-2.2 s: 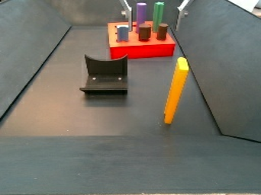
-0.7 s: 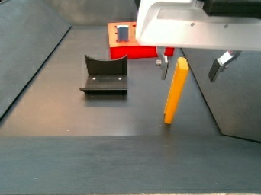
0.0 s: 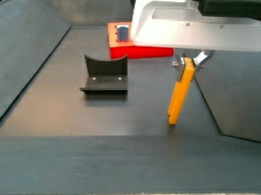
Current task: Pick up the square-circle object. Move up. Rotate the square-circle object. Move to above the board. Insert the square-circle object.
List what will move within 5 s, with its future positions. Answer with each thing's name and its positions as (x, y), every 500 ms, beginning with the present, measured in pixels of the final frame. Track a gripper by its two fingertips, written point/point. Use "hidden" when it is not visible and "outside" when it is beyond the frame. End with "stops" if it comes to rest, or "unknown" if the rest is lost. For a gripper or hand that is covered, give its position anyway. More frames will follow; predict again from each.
yellow square-circle peg: (181, 91) (185, 86) (185, 86) (189, 69) (182, 49) (172, 28) (169, 24) (168, 38) (165, 50) (164, 57) (164, 57)
gripper: (174, 78)/(193, 79) (178, 74)/(196, 75) (178, 73)/(196, 74) (182, 52)/(202, 54) (171, 21)/(190, 23) outside outside/(180, 0) (160, 25)/(176, 25) (157, 45)/(172, 44) (157, 45)/(171, 45) (151, 45)/(177, 45)

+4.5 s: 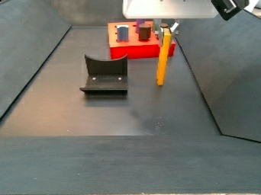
yellow square-circle peg: (164, 57) (164, 57) (164, 57) (164, 57) (164, 57) (164, 57) (164, 57) (164, 57) (164, 57) (164, 57) (163, 48)
gripper: (157, 45)/(171, 45) (151, 45)/(177, 45) (150, 30)/(184, 31) (152, 18)/(188, 20) (153, 16)/(188, 23) (156, 15)/(186, 25) (160, 14)/(181, 26) (166, 13)/(176, 26) (166, 24)/(173, 38) (163, 43)/(169, 59) (163, 37)/(165, 43)

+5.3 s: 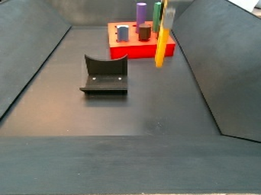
yellow square-circle peg: (163, 35) (165, 15) (155, 2) hidden hidden hidden hidden hidden (150, 1) (150, 3) (152, 6)
gripper: (163, 21)/(166, 27) outside outside outside outside outside outside outside outside outside outside

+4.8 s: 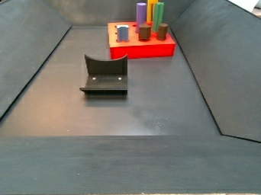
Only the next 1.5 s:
gripper: outside outside (149, 5)/(158, 4) (150, 8)/(159, 7)

